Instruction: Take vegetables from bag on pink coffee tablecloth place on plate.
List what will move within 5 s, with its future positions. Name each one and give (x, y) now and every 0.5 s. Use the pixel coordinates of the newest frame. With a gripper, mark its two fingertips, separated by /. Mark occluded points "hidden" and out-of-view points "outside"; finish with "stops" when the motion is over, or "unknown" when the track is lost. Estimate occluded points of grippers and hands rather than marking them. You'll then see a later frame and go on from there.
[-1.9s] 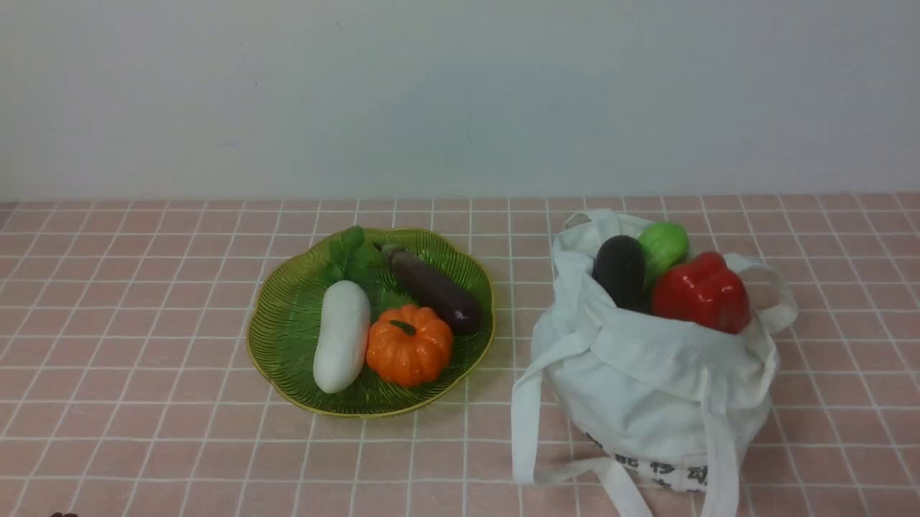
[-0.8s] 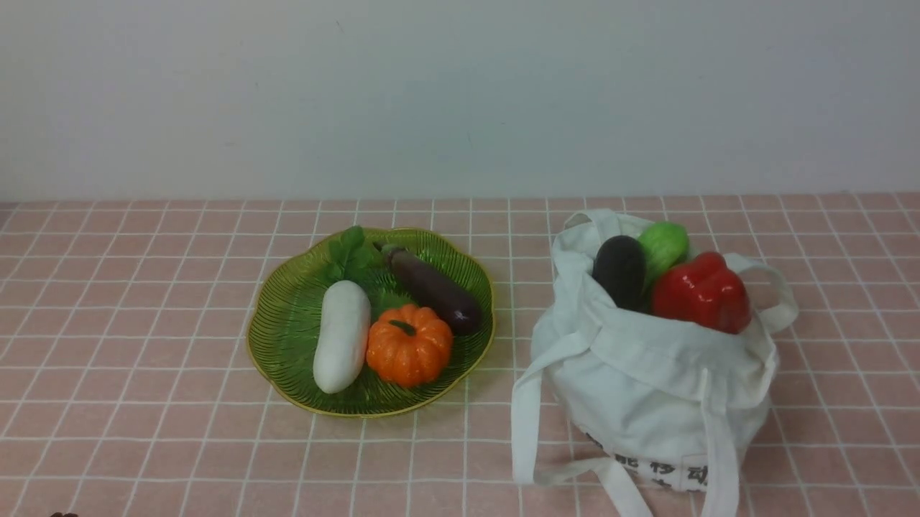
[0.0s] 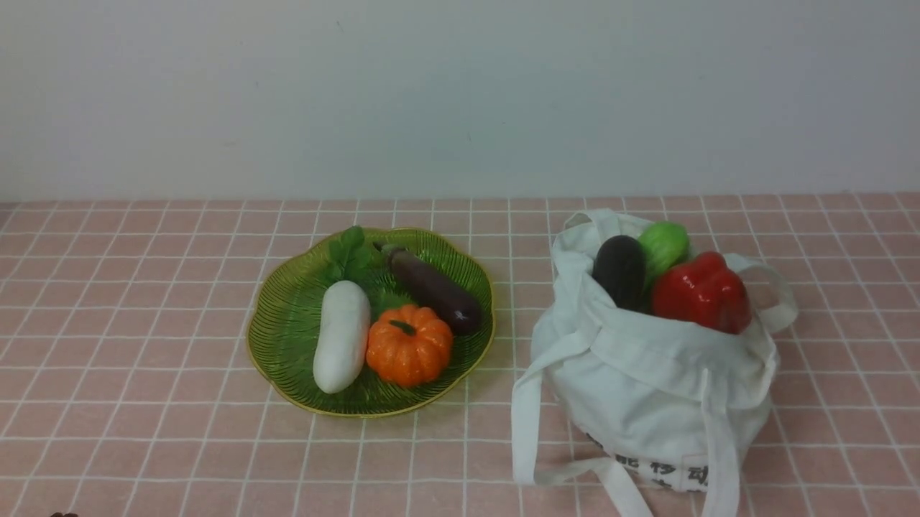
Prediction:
red bell pepper: (701, 296) (701, 296) (701, 296) (704, 297) (740, 237) (540, 274) (339, 311) (281, 299) (289, 311) (296, 322) (296, 323)
white radish with green leaves: (342, 320) (342, 320) (342, 320) (342, 320) (342, 320) (342, 320) (342, 320) (343, 320) (353, 320) (362, 319) (360, 319)
small orange pumpkin: (410, 346) (410, 346) (410, 346) (410, 346) (410, 346) (410, 346) (410, 346) (411, 346) (419, 347) (428, 347) (427, 347)
robot's right gripper: outside (833, 196)/(835, 195) (664, 268)/(724, 245) (673, 297)/(728, 274) (710, 212)/(774, 191) (453, 161)/(510, 139) (281, 322)/(325, 284) (257, 298)/(300, 263) (281, 309)/(324, 270) (268, 275)/(320, 235) (311, 232)/(361, 192)

